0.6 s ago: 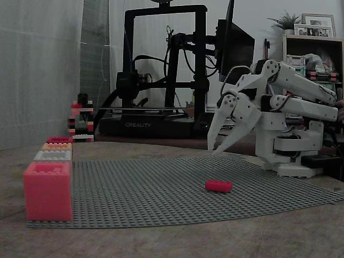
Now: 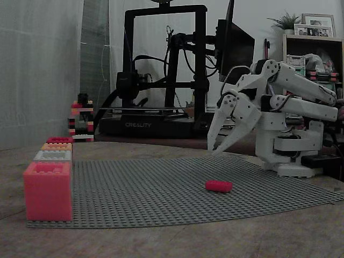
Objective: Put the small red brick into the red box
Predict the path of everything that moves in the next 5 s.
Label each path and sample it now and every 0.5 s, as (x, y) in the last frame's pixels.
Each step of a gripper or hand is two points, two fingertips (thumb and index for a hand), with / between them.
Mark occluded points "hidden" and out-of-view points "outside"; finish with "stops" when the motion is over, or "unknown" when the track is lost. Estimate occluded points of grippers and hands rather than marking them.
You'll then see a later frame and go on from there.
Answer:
hand on the left: outside outside outside (307, 106)/(312, 97) (309, 105)/(314, 97) (309, 105)/(314, 96) (308, 108)/(313, 99) (307, 112)/(312, 102) (306, 113)/(312, 102) (306, 114)/(312, 103) (304, 110)/(311, 101)
gripper: (211, 153)/(211, 153) (212, 154)/(212, 154) (210, 127)/(210, 127) (218, 151)/(213, 150) (233, 159)/(225, 160) (231, 168)/(221, 171) (225, 175)/(214, 178) (219, 180)/(207, 182) (223, 186)/(212, 189) (223, 188)/(212, 191) (220, 187)/(215, 188)

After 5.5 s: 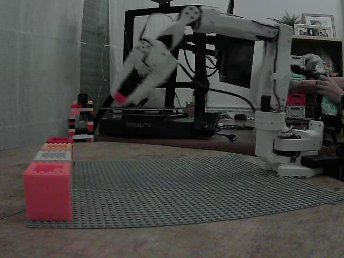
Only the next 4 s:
small red brick: (120, 98) (98, 110) (75, 122) (64, 124) (63, 130) hidden hidden hidden hidden
hand on the left: (285, 89)/(279, 92) (279, 90)/(274, 94) (273, 91)/(268, 95) (273, 93)/(267, 97) (272, 90)/(267, 95) (270, 81)/(267, 88) outside outside outside
hand on the right: (320, 77)/(316, 82) (312, 81)/(307, 86) (303, 86)/(297, 91) (299, 89)/(293, 94) (302, 87)/(296, 92) (307, 79)/(303, 86) (320, 89)/(316, 95) (333, 99)/(330, 103) (341, 105)/(339, 109)
gripper: (120, 105)/(115, 101) (100, 102)/(96, 98) (78, 125)/(75, 121) (66, 129)/(62, 125) (65, 135)/(59, 128) (71, 133)/(67, 129) (144, 130)/(144, 130) (197, 154)/(197, 154) (199, 150)/(199, 150)

